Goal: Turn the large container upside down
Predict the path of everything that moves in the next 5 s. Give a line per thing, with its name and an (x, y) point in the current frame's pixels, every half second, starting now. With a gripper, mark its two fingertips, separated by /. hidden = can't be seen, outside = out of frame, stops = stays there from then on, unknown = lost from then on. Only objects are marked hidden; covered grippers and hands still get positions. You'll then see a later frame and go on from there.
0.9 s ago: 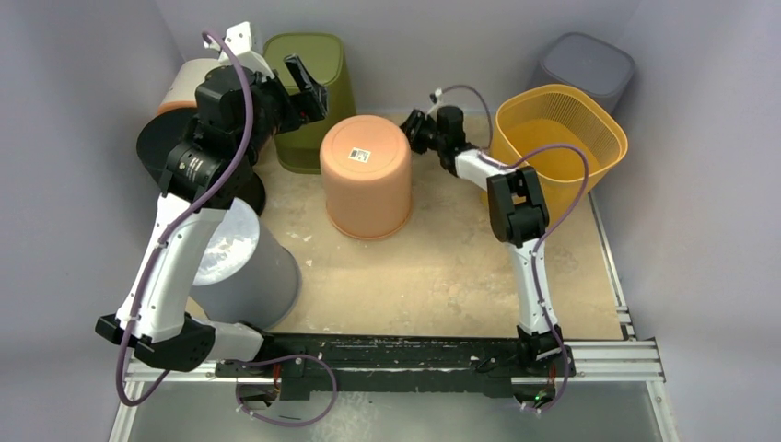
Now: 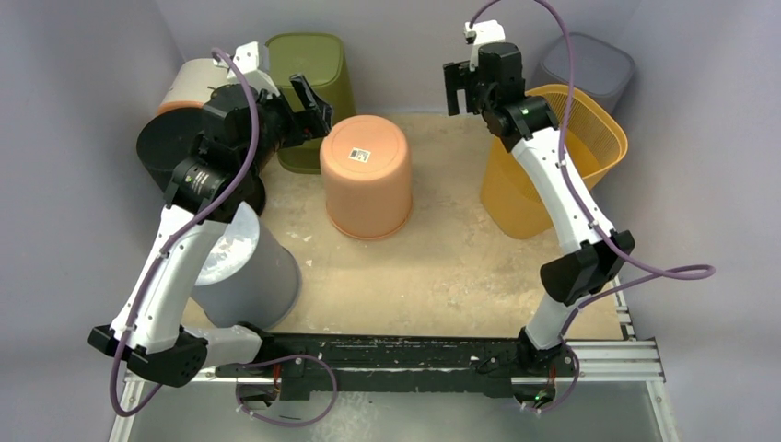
yellow slotted bin: (550, 159) (550, 159) (547, 158) (528, 156) (485, 145) (450, 133) (437, 128) (443, 128) (450, 127) (460, 135) (472, 148)
robot's left gripper: (291, 115)/(331, 107) (299, 125)/(337, 118) (292, 127)/(330, 119) (286, 129)/(324, 120) (277, 123)/(316, 115) (280, 123)/(320, 115) (298, 124)/(337, 117) (305, 123)/(344, 117) (309, 123)/(347, 116) (317, 124)/(355, 118) (323, 123)/(360, 118)
robot's right gripper: (456, 96)/(497, 88) (486, 125)/(511, 121) (494, 128)/(499, 128) (484, 120)/(485, 120) (484, 77)/(484, 77) (469, 100)/(469, 100) (483, 103)/(483, 103) (480, 78)/(480, 78) (492, 114)/(492, 114) (522, 146)/(522, 146) (538, 179)/(538, 179)

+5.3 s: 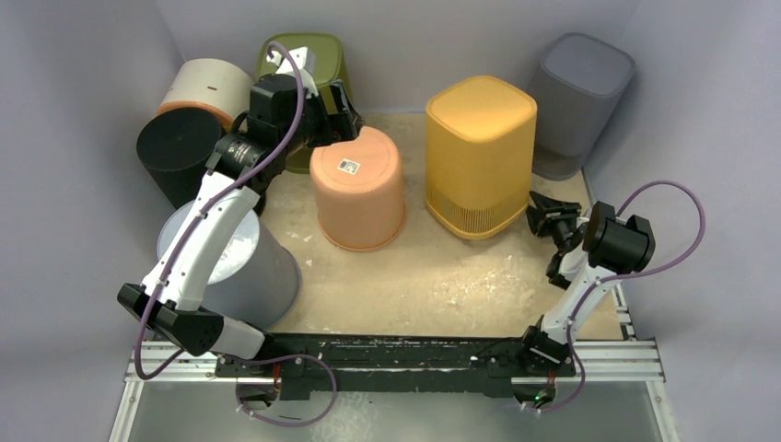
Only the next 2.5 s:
yellow slotted bin: (480, 156) (484, 171) stops
robot's left gripper: (325, 125)/(362, 120) (328, 130)/(364, 125) (332, 133)/(368, 128) (329, 141)/(365, 138) stops
robot's right gripper: (532, 191)/(526, 202) (534, 184)/(526, 204) (566, 129)/(554, 144) (547, 43)/(559, 54) (453, 79)/(489, 78) (473, 104)/(513, 103)

